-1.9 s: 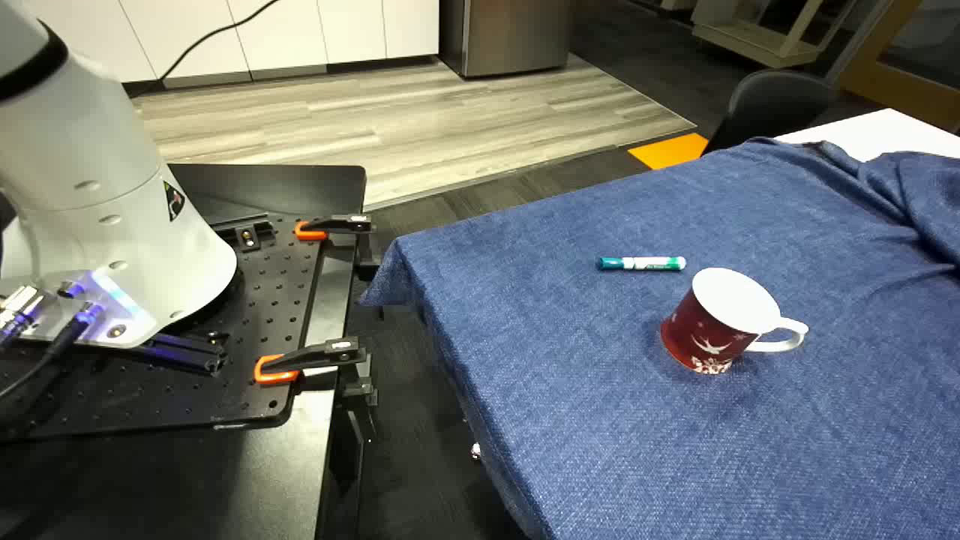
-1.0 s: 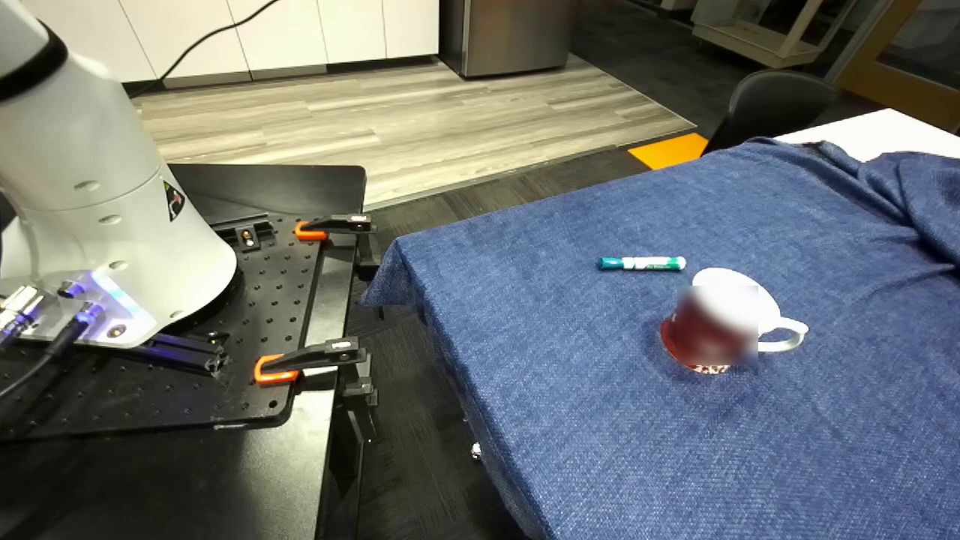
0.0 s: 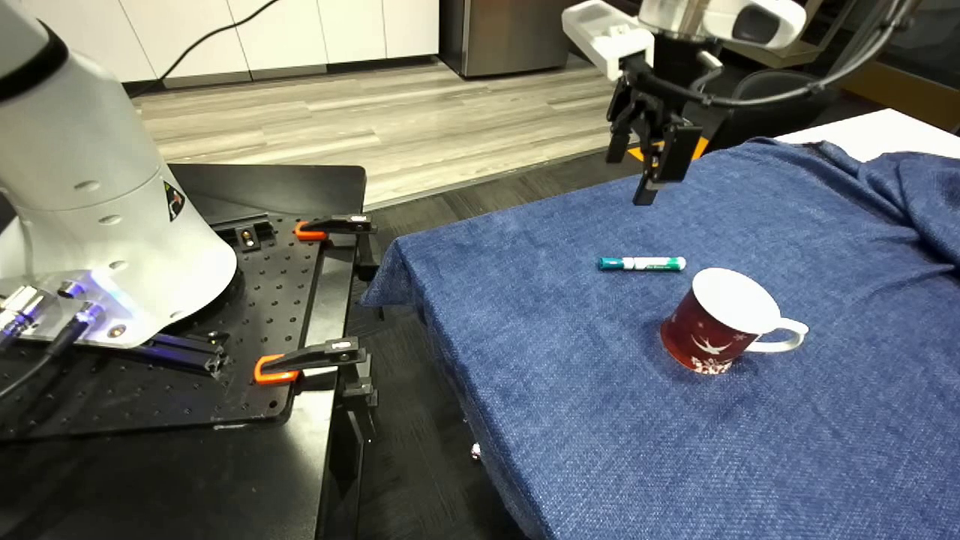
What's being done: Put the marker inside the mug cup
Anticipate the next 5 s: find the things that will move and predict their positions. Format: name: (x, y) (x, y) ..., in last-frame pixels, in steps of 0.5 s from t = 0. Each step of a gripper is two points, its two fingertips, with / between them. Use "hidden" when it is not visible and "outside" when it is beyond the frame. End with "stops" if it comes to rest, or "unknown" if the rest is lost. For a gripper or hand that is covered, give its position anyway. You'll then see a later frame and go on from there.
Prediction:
green and white marker: (642, 264) (642, 264) (642, 264) (642, 264) (642, 264) (642, 263) (635, 254) (629, 234) (623, 201) (618, 171) (622, 172)
gripper: (643, 199)/(615, 161) (642, 237)/(616, 199) (647, 243)/(621, 205) (655, 257)/(629, 218) (667, 273)/(642, 234) (665, 274)/(650, 252) (660, 264)/(654, 255) (648, 242)/(643, 234) (642, 213)/(636, 205) (644, 177)/(637, 169) (644, 178)/(637, 170)

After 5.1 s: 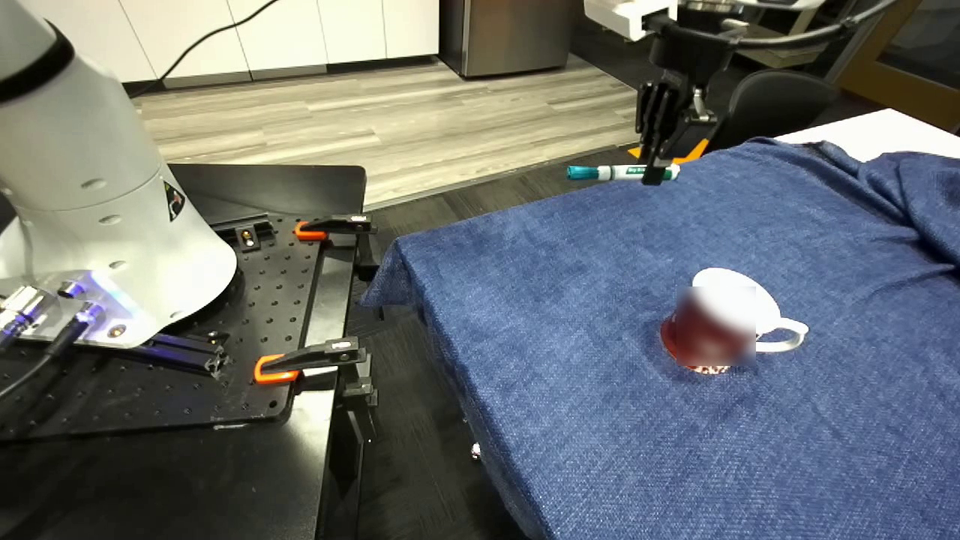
green and white marker: (622, 172) (678, 196) (723, 216) (734, 237) (746, 259) (764, 268) (796, 254) (798, 260) (767, 283) (729, 320) (729, 320)
gripper: (651, 181)/(644, 174) (709, 202)/(704, 197) (755, 219)/(754, 217) (777, 234)/(784, 235) (768, 266)/(781, 269) (776, 263)/(792, 266) (816, 248)/(831, 250) (815, 258)/(828, 259) (799, 254)/(820, 256) (777, 241)/(829, 246) (813, 190)/(884, 196)

